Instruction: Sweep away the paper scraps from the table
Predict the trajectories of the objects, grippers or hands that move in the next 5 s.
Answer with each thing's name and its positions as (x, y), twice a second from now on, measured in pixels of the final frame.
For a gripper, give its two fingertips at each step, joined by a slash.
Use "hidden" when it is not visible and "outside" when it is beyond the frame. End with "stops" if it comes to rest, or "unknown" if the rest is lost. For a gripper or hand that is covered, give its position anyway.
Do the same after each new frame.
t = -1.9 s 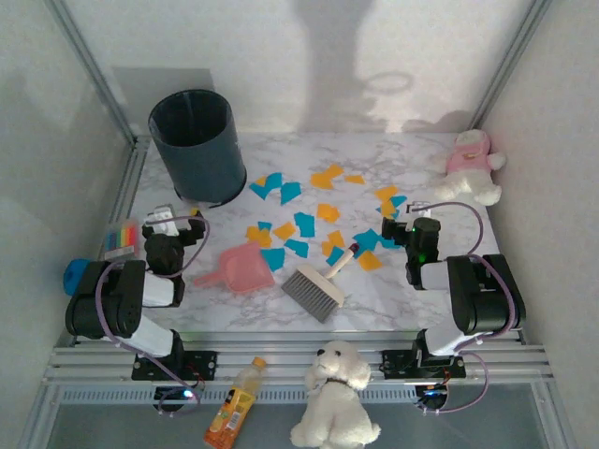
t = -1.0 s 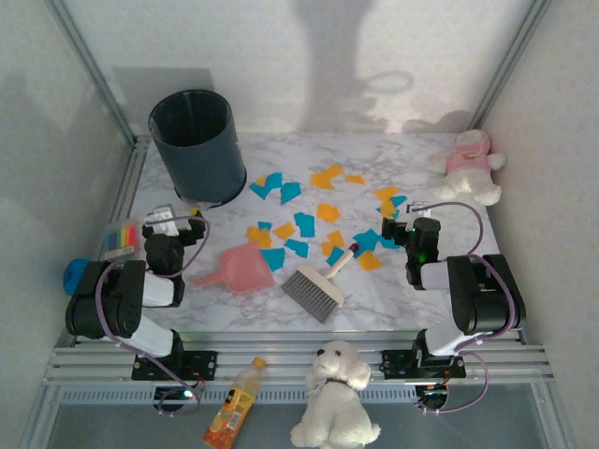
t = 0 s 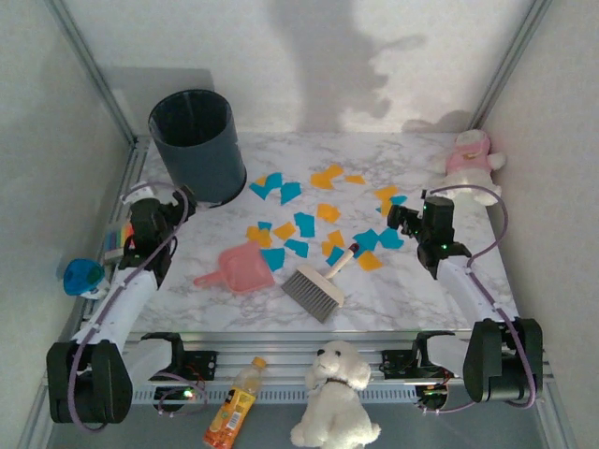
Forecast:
cream hand brush: (318, 286) (318, 286) (318, 286) (318, 286) (318, 286) (317, 285) (316, 284) (324, 258) (330, 258) (334, 258) (337, 258)
robot's left gripper: (152, 207)/(181, 191) (217, 225)/(247, 223) (279, 234)/(299, 242) (324, 254)/(335, 263) (327, 261)/(337, 270) (328, 268)/(336, 276) (329, 268)/(333, 273) (335, 239)/(339, 243) (343, 241)/(346, 244) (347, 241)/(350, 244) (350, 239)/(353, 243)
robot's right gripper: (397, 211)/(428, 220) (386, 232)/(415, 242) (385, 236)/(414, 246) (385, 239)/(415, 249) (388, 239)/(418, 250) (389, 241)/(419, 253) (384, 241)/(412, 253) (370, 229)/(386, 239) (361, 222)/(370, 230) (353, 223)/(360, 229) (347, 223)/(353, 228)

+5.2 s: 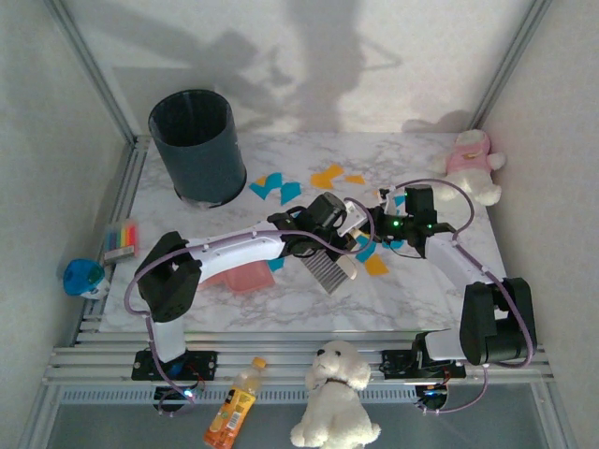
cream hand brush: (338, 257) (347, 251) (363, 242) (368, 244) (370, 246) (371, 247) (371, 247) (371, 248) (371, 249) (372, 250) (375, 252)
pink dustpan: (241, 269) (241, 269) (241, 269) (241, 269) (241, 269) (241, 269) (241, 269) (241, 266) (242, 255) (251, 247) (271, 244)
robot's left gripper: (349, 238)/(353, 242) (339, 226)/(354, 244) (285, 206)/(303, 221) (252, 237)/(263, 250) (255, 276)/(262, 288) (255, 280)/(261, 292) (253, 285)/(258, 295) (253, 288)/(254, 291) (249, 283)/(250, 284) (260, 259)/(260, 260) (298, 255)/(298, 255)
robot's right gripper: (348, 222)/(352, 226) (360, 215)/(364, 218) (382, 208)/(386, 211) (385, 212)/(390, 216) (387, 214)/(392, 217) (387, 215)/(392, 218) (387, 215)/(392, 218) (387, 217)/(392, 220) (387, 217)/(392, 220) (387, 217)/(392, 220) (391, 220)/(397, 224)

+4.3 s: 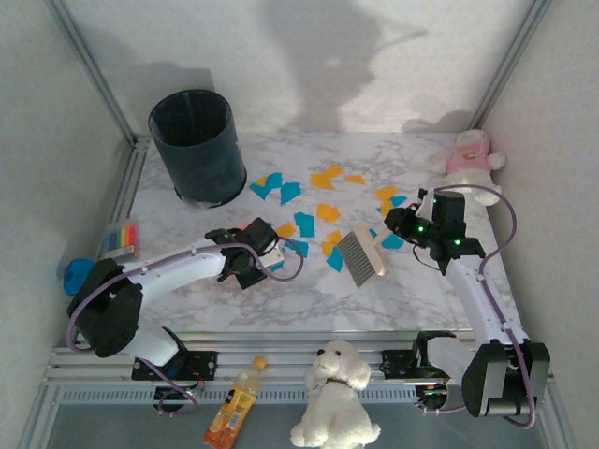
pink dustpan: (243, 248) (263, 245) (283, 243) (295, 241) (295, 241) (295, 241) (295, 241) (297, 239) (300, 236) (304, 237) (311, 244)
robot's left gripper: (251, 270)/(252, 270) (285, 256)/(285, 256) (304, 260)/(304, 260) (296, 251)/(302, 266) (259, 234)/(272, 253) (257, 244)/(267, 262) (263, 249)/(269, 260) (266, 249)/(269, 255) (269, 243)/(272, 249) (270, 242)/(273, 248) (266, 236)/(270, 243)

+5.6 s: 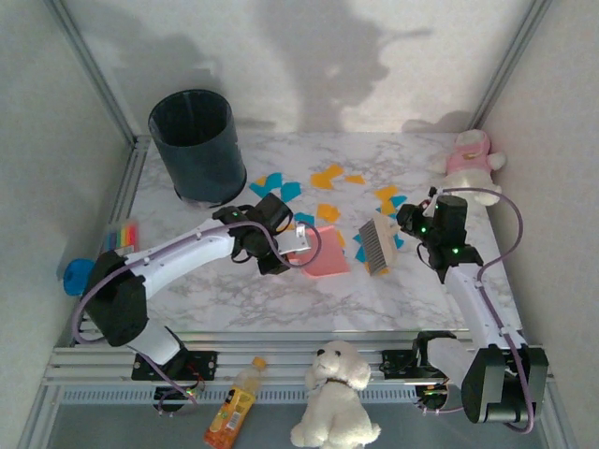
cream hand brush: (386, 240) (400, 241) (413, 242) (417, 244) (407, 246) (394, 252) (384, 253) (395, 250) (395, 230) (388, 230) (381, 235)
pink dustpan: (319, 252) (333, 264) (334, 264) (336, 263) (338, 261) (340, 259) (340, 258) (341, 255) stops
blue paper scrap: (390, 239) hidden (390, 239) (389, 238) (383, 236) (374, 235) hidden (374, 248) stops
robot's left gripper: (283, 258)/(285, 265) (300, 265)/(302, 272) (303, 264)/(305, 271) (306, 262)/(308, 269) (307, 261)/(309, 268) stops
robot's right gripper: (402, 210)/(408, 213) (412, 211)/(418, 214) (423, 212)/(430, 213) (421, 211)/(428, 212) (403, 214)/(411, 214) (392, 221)/(399, 220) (386, 221)/(393, 221) (399, 218)/(406, 218) (397, 200)/(404, 200) (383, 196)/(389, 194) (379, 206)/(386, 204)

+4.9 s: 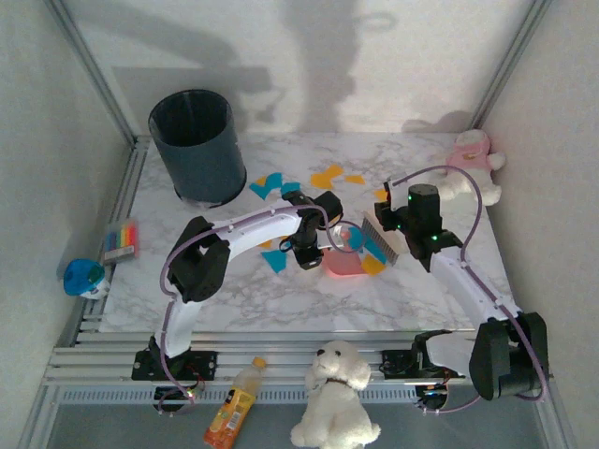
cream hand brush: (382, 233) (375, 241) (380, 238) (402, 243) (396, 242) (384, 239) (374, 239) (368, 239) (369, 239) (378, 239) (391, 240)
pink dustpan: (341, 254) (341, 252) (341, 252) (341, 252) (341, 252) (341, 252) (342, 253) (342, 253) (344, 253) (343, 243) (342, 227)
orange paper scrap: (372, 265) (371, 265) (373, 264) (374, 264) (374, 264) (373, 264) (368, 265) (360, 267) (356, 267) (356, 256) (358, 238)
blue paper scrap: (358, 238) (355, 238) (356, 239) (357, 239) (357, 239) (356, 240) (353, 242) (350, 247) (348, 250) (347, 239) (346, 221)
blue paper scrap: (375, 250) (369, 249) (372, 248) (376, 249) (376, 249) (372, 248) (363, 251) (356, 255) (353, 257) (354, 245) (355, 226)
robot's right gripper: (379, 203)/(386, 201) (371, 214)/(378, 212) (385, 206)/(392, 205) (406, 213)/(413, 214) (393, 210)/(400, 210) (378, 213)/(385, 213) (373, 212)/(379, 212) (371, 215)/(378, 215) (374, 211)/(381, 212) (383, 203)/(390, 203) (404, 207)/(411, 208)

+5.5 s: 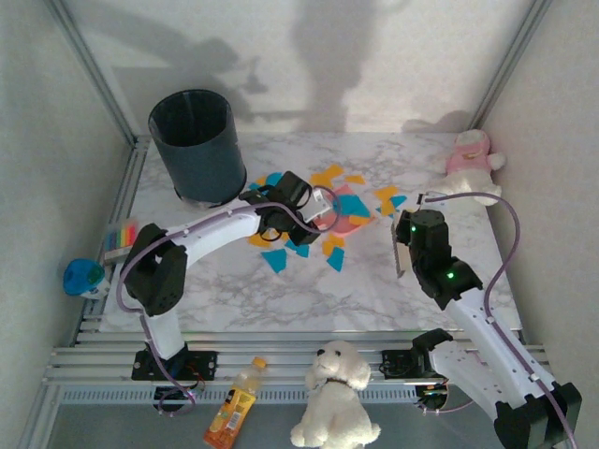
pink dustpan: (341, 211) (326, 176) (297, 130) (257, 92) (234, 85) (226, 90) (218, 89) (211, 92) (206, 94) stops
orange paper scrap: (359, 220) (338, 182) (308, 132) (263, 94) hidden hidden hidden hidden hidden hidden hidden
blue paper scrap: (345, 204) (323, 175) (292, 132) (252, 95) (230, 88) (226, 94) hidden hidden (195, 113) hidden hidden
blue paper scrap: (356, 207) (331, 174) (299, 127) (257, 88) (233, 82) (227, 90) hidden hidden (197, 111) hidden hidden
robot's left gripper: (311, 228)/(316, 234) (298, 201)/(303, 205) (281, 157)/(287, 160) (250, 123)/(255, 122) (239, 118)/(242, 114) (234, 126)/(236, 121) (229, 124)/(230, 119) (225, 126)/(224, 120) (223, 124)/(220, 119) (219, 118)/(214, 113) (222, 123)/(219, 117)
robot's right gripper: (410, 212)/(418, 214) (403, 214)/(411, 215) (400, 215)/(408, 216) stops

